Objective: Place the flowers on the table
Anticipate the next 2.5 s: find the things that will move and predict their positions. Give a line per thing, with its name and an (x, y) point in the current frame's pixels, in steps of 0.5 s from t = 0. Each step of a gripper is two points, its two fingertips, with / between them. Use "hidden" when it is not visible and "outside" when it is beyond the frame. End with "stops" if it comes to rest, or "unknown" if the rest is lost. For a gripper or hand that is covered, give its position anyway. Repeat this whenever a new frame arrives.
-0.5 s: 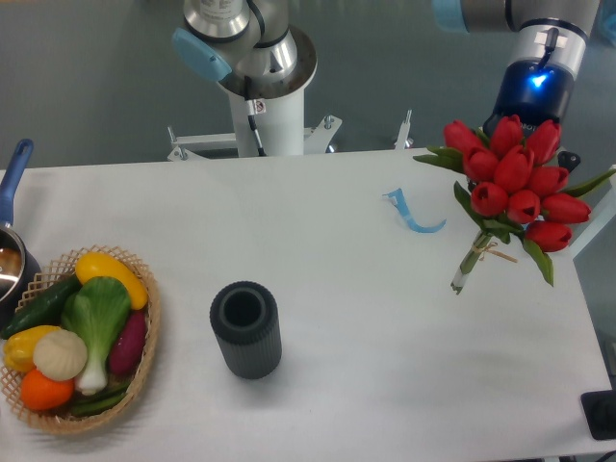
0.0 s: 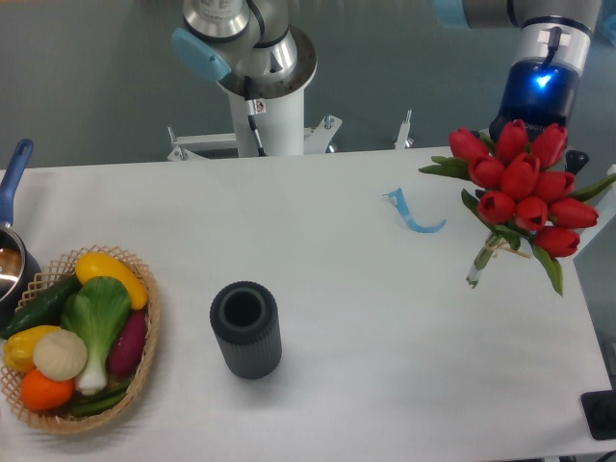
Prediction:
red tulip bouquet: (520, 197) (511, 212) (455, 267) (429, 305) (419, 335) (417, 346)
gripper: (517, 230)/(491, 224) (517, 230)/(492, 226) (479, 256)/(458, 251) (448, 286)/(432, 277) (445, 324)/(430, 314) (482, 325)/(433, 298)

